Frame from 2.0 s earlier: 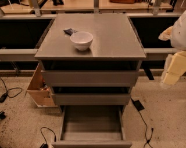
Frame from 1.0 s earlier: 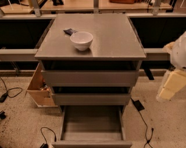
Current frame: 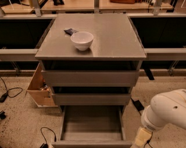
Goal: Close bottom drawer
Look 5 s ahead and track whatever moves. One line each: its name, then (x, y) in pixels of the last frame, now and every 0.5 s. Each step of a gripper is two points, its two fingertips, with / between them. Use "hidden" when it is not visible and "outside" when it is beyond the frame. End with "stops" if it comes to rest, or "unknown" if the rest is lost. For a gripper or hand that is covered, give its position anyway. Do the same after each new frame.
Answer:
robot gripper with yellow fingers: (144, 113)/(133, 147) (141, 119)/(133, 147) (137, 125)/(130, 147) (128, 131)/(123, 143) (121, 133)/(118, 137) (117, 135)/(116, 137) (117, 135)/(115, 137) (114, 140)/(112, 142) (111, 146)/(110, 147) (108, 147)/(107, 147) (106, 147)/(105, 147)

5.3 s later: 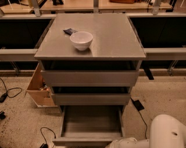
gray bottom drawer: (92, 125) (92, 122) (92, 119) (92, 117) (92, 116) (92, 113) (92, 112) (92, 111) (92, 110) stops
robot gripper with yellow fingers: (105, 147)/(104, 147) (105, 143)/(104, 143) (105, 137)/(104, 138) (103, 133)/(102, 135) (101, 131)/(100, 132) (100, 128)/(99, 129) (99, 126)/(99, 127) (99, 124)/(98, 125) (99, 122)/(99, 124) (100, 122)/(99, 123) (101, 121)/(100, 122)

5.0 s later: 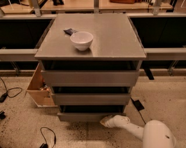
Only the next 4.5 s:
robot gripper with yellow fingers: (101, 121)/(100, 122) (101, 121)/(100, 122) (101, 120)/(99, 124) (103, 118)/(98, 127) (105, 115)/(97, 131) (104, 117)/(98, 127) (103, 123)/(101, 126) (107, 130)/(106, 131) (112, 134)/(111, 135) (120, 136)/(119, 138)

